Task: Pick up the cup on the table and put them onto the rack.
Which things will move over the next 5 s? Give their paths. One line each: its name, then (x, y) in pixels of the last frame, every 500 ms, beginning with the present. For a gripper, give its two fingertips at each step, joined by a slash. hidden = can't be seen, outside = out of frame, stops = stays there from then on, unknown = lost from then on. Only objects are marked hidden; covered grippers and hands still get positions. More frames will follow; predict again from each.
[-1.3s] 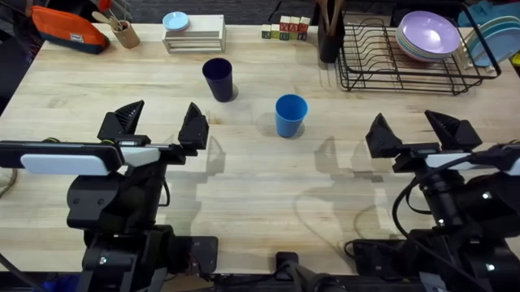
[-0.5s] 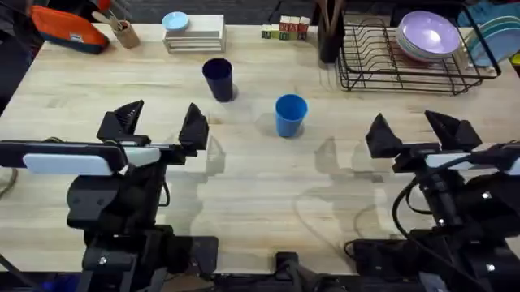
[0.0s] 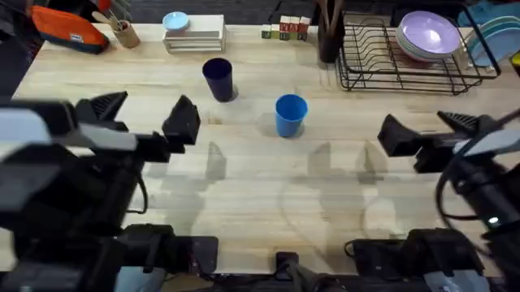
light blue plastic cup: (290, 115) (290, 115) (290, 115) (290, 115) (290, 115) (290, 115) (290, 115) (290, 115) (292, 115) (295, 114) (297, 84)
robot's left gripper: (125, 92)/(178, 95) (103, 35)/(165, 38) (108, 13)/(168, 16) (114, 19)/(172, 22) stops
robot's right gripper: (393, 112)/(441, 111) (413, 59)/(467, 58) (405, 48)/(457, 48) (402, 46)/(451, 46) (344, 54)/(384, 49) (306, 78)/(342, 67) (296, 98)/(329, 88) (291, 107)/(322, 98) (301, 105)/(307, 103) (303, 103)/(303, 103) (306, 78)/(306, 78)

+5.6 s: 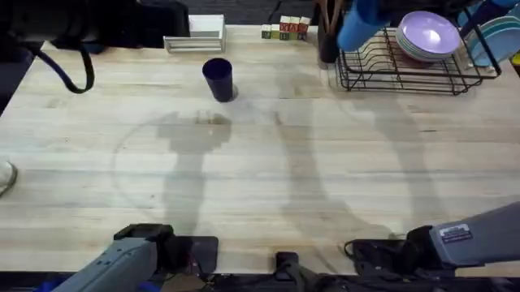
light blue plastic cup: (360, 24) (392, 14) (373, 44) (364, 59) stops
robot's left gripper: (114, 20)/(172, 24) (114, 20)/(172, 24) (114, 20)/(172, 24) (114, 20)/(172, 24) (114, 20)/(172, 24) (114, 20)/(172, 24) (114, 22)/(172, 25) (114, 22)/(172, 25) (114, 21)/(172, 25) (113, 18)/(172, 21) (149, 19)/(196, 21)
robot's right gripper: (381, 9)/(381, 9) outside (386, 40)/(386, 40) (376, 53)/(376, 53) (375, 53)/(377, 53) (374, 49)/(380, 50) (382, 40)/(388, 41) (398, 9)/(418, 10) outside (436, 20)/(494, 18) (428, 35)/(483, 32)

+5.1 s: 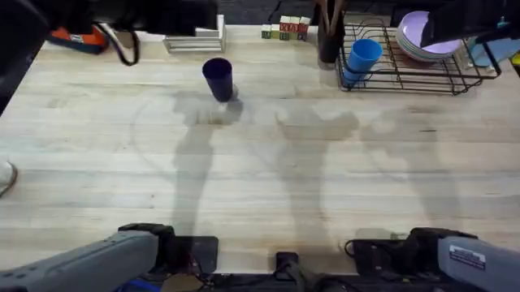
dark purple plastic cup: (219, 79) (219, 79) (219, 79) (219, 79) (219, 79) (219, 79) (219, 79) (221, 79) (226, 77) (229, 76) (265, 49)
robot's left gripper: (159, 16)/(205, 20) (207, 32)/(246, 39) (216, 60)/(251, 67) (218, 64)/(252, 72) (219, 68)/(253, 75) (222, 73)/(253, 80) (225, 75)/(250, 80) (233, 77)/(243, 79) (238, 78)/(238, 78) (239, 79)/(239, 79) (275, 40)/(275, 40)
robot's right gripper: (427, 35)/(480, 33) (420, 39)/(472, 37) (420, 39)/(472, 37) (420, 39)/(472, 37) (420, 39)/(472, 37) (420, 39)/(472, 37) (420, 39)/(472, 37) (420, 39)/(472, 37) (420, 39)/(472, 37) (420, 40)/(472, 38) (419, 45)/(470, 44)

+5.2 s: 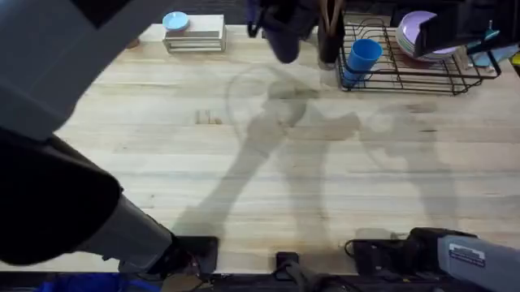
dark purple plastic cup: (283, 35) (318, 21) (344, 15) (364, 15) (383, 15) (377, 26) (370, 38) (369, 42) (366, 48) (364, 54) (364, 54)
robot's left gripper: (301, 28)/(301, 28) (348, 12)/(348, 12) (363, 2)/(363, 2) outside (399, 9)/(399, 9) (393, 25)/(393, 25) (388, 31)/(388, 31) (388, 32)/(388, 32) (386, 29)/(390, 34) (389, 24)/(395, 30) (375, 7)/(390, 21)
robot's right gripper: (419, 46)/(470, 45) (432, 54)/(488, 52) (435, 55)/(491, 53) (434, 58)/(490, 57) (434, 62)/(491, 61) stops

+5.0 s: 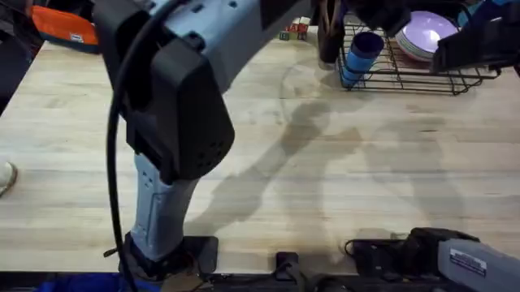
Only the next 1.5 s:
robot's left gripper: (375, 7)/(390, 21) outside/(357, 5) outside outside
robot's right gripper: (436, 62)/(494, 60) (437, 55)/(495, 52) (441, 38)/(501, 34) (445, 23)/(507, 19)

